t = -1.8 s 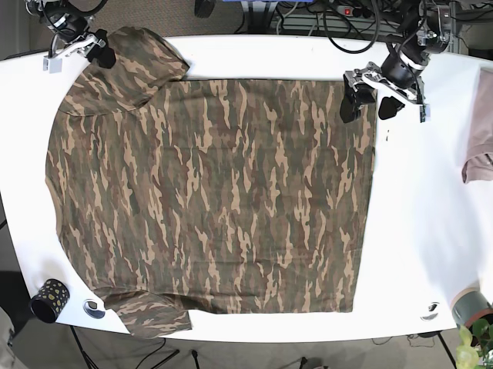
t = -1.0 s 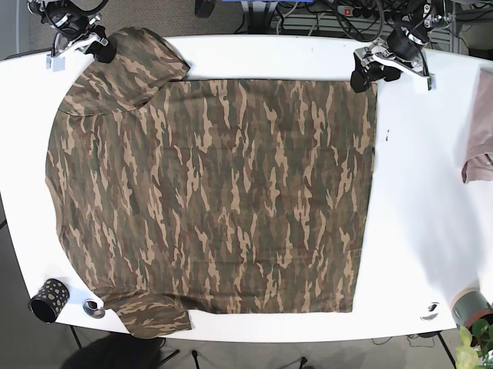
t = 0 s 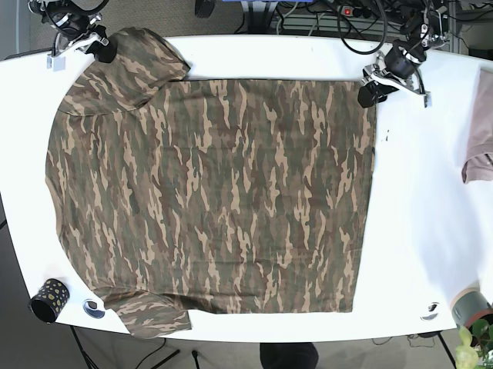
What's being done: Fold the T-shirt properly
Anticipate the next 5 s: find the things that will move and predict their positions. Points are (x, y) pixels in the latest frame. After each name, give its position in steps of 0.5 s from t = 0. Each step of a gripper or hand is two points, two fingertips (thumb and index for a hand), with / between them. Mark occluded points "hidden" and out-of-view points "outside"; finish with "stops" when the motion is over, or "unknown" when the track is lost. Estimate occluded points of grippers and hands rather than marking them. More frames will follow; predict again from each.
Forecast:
camouflage T-shirt: (202, 188) (202, 188) (214, 178) (228, 170) (237, 168) (235, 191) (237, 204) (239, 209) stops
folded pink garment: (481, 129) (481, 129) (481, 139) hidden hidden hidden hidden hidden hidden hidden hidden
human hand: outside (475, 167)/(491, 165) (480, 177)/(491, 165) outside outside outside outside outside outside outside outside
robot's left gripper: (375, 96)/(367, 99) (367, 98)/(367, 98) (379, 87)/(378, 87) (413, 65)/(413, 65) (403, 116)/(402, 116) (413, 171)/(412, 171) (415, 196)/(415, 196) (413, 203)/(412, 203) (421, 212)/(396, 214) (420, 180)/(394, 177) (412, 169)/(393, 164)
robot's right gripper: (108, 59)/(108, 59) (108, 60)/(108, 60) (115, 56)/(115, 56) (134, 44)/(133, 44) (128, 75)/(128, 75) (110, 131)/(110, 131) (115, 174)/(114, 174) (122, 195)/(122, 195) (108, 196)/(83, 195) (111, 142)/(86, 144) (117, 137)/(97, 138)

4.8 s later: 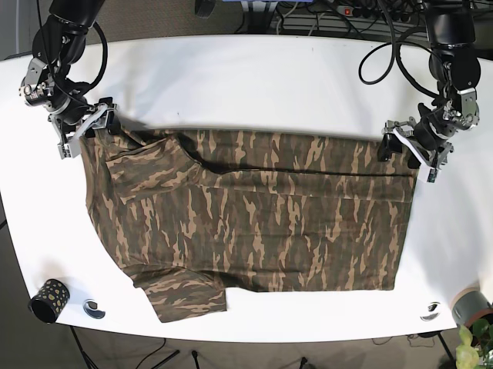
camouflage T-shirt: (240, 211) (235, 209) (231, 208) (230, 211) (229, 209) (229, 207) (229, 207) (229, 207) (229, 207) (231, 202) (248, 161)
robot's left gripper: (412, 170)/(385, 163) (410, 166)/(401, 163) (411, 165)/(403, 163) (411, 164)/(402, 162) (422, 163)/(409, 160) (438, 173)/(408, 168) (422, 172)/(392, 164) (416, 161)/(387, 155) (399, 163)/(387, 160) (393, 152)/(393, 152) (419, 112)/(418, 112)
robot's right gripper: (114, 133)/(94, 134) (103, 134)/(102, 134) (79, 145)/(78, 145) (68, 162)/(58, 162) (62, 162)/(39, 162) (67, 151)/(44, 152) (78, 135)/(56, 135) (84, 134)/(62, 132) (83, 135)/(71, 133) (82, 131)/(81, 131) (89, 90)/(87, 90)

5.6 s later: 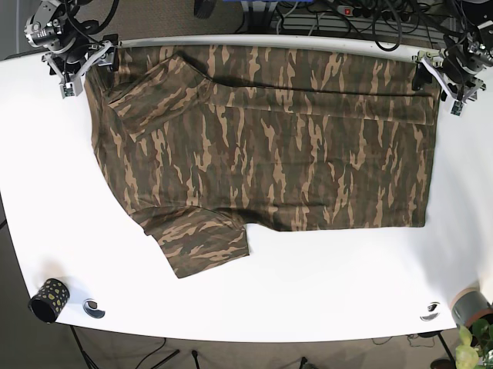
robot's left gripper: (442, 101)/(417, 91) (444, 141)/(415, 128) (443, 191)/(413, 181) (439, 203)/(411, 196) (438, 186)/(410, 178) (451, 195)/(420, 193) (452, 215)/(417, 224) (442, 211)/(408, 220) (419, 219)/(406, 221) (416, 218)/(415, 218) (425, 220)/(424, 220)
robot's right gripper: (111, 69)/(82, 72) (105, 104)/(71, 107) (119, 159)/(86, 163) (136, 209)/(106, 213) (144, 218)/(117, 216) (159, 212)/(141, 213) (152, 212)/(151, 212) (151, 212)/(150, 212) (152, 212)/(150, 212) (145, 218)/(144, 219) (130, 221)/(128, 222)

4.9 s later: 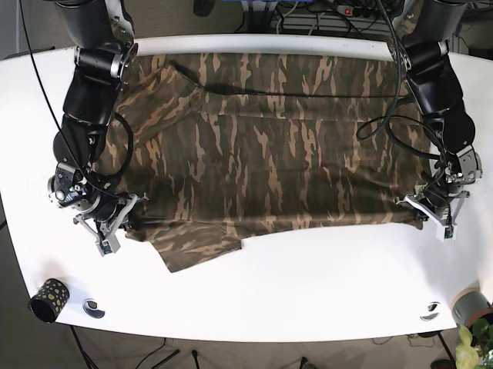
camouflage T-shirt: (260, 146) (260, 135) (254, 117) (250, 109) (248, 108) (247, 107) (247, 107) (247, 107) (248, 106) (249, 105) (252, 103)
robot's left gripper: (422, 220)/(421, 220) (430, 206)/(429, 206) (432, 167)/(431, 167) (440, 142)/(427, 139) (454, 153)/(419, 144) (413, 143)/(379, 129) (412, 138)/(379, 124) (415, 137)/(381, 125) (415, 137)/(382, 125) (418, 141)/(384, 129) (421, 142)/(388, 129)
robot's right gripper: (132, 223)/(130, 223) (125, 196)/(124, 197) (114, 167)/(112, 167) (112, 129)/(98, 133) (116, 140)/(77, 146) (144, 174)/(109, 180) (161, 183)/(130, 186) (176, 181)/(152, 185) (167, 182)/(167, 182) (149, 172)/(149, 172) (125, 133)/(125, 133)

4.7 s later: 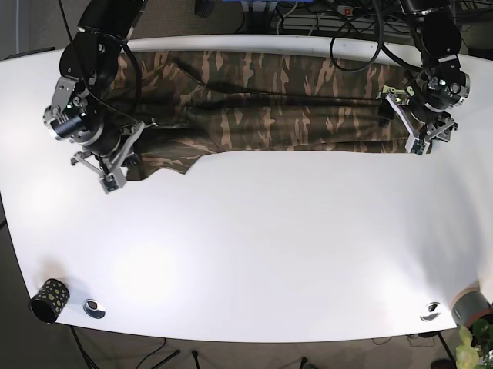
camouflage T-shirt: (250, 105) (253, 102) (255, 103) (258, 105) (259, 105) (257, 123) (254, 135) (253, 135) (252, 136) (248, 137) (245, 138)
robot's left gripper: (420, 142)/(387, 129) (421, 142)/(388, 129) (424, 147)/(392, 133) (423, 164)/(389, 151) (424, 146)/(392, 135) (423, 157)/(391, 147) (429, 163)/(396, 155) (467, 146)/(433, 150) (441, 127)/(411, 130) (412, 135)/(397, 135) (403, 143)/(400, 143)
robot's right gripper: (135, 162)/(135, 162) (122, 117)/(121, 118) (119, 110)/(83, 112) (174, 98)/(141, 107) (172, 91)/(136, 102) (164, 137)/(132, 145) (149, 142)/(114, 152) (155, 138)/(119, 148) (156, 135)/(121, 145) (158, 135)/(123, 145) (160, 137)/(125, 147)

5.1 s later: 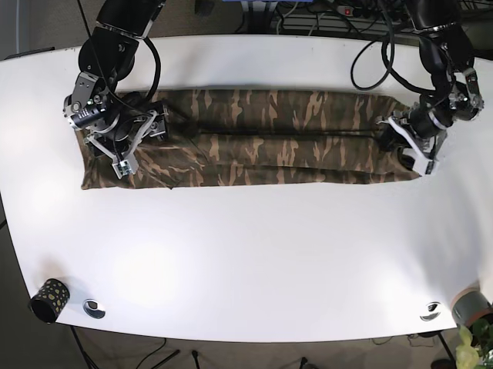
camouflage T-shirt: (244, 138) (204, 139) (196, 141) (193, 141) (193, 142) (193, 142) (193, 142) (193, 142) (193, 142) (192, 140) (189, 135)
robot's left gripper: (393, 149)/(391, 148) (309, 146)/(306, 144) (260, 167)/(257, 164) (238, 169)/(224, 153) (211, 163)/(192, 131) (298, 184)/(271, 159) (368, 185)/(339, 167) (368, 177)/(340, 158) (359, 168)/(332, 148) (358, 163)/(331, 144) (330, 172)/(305, 149)
robot's right gripper: (160, 137)/(125, 147) (160, 137)/(125, 147) (160, 137)/(125, 147) (160, 137)/(125, 147) (160, 138)/(125, 147) (175, 152)/(140, 164) (214, 134)/(182, 145) (244, 131)/(213, 146) (233, 141)/(232, 141) (226, 123)/(225, 124) (207, 118)/(205, 119)

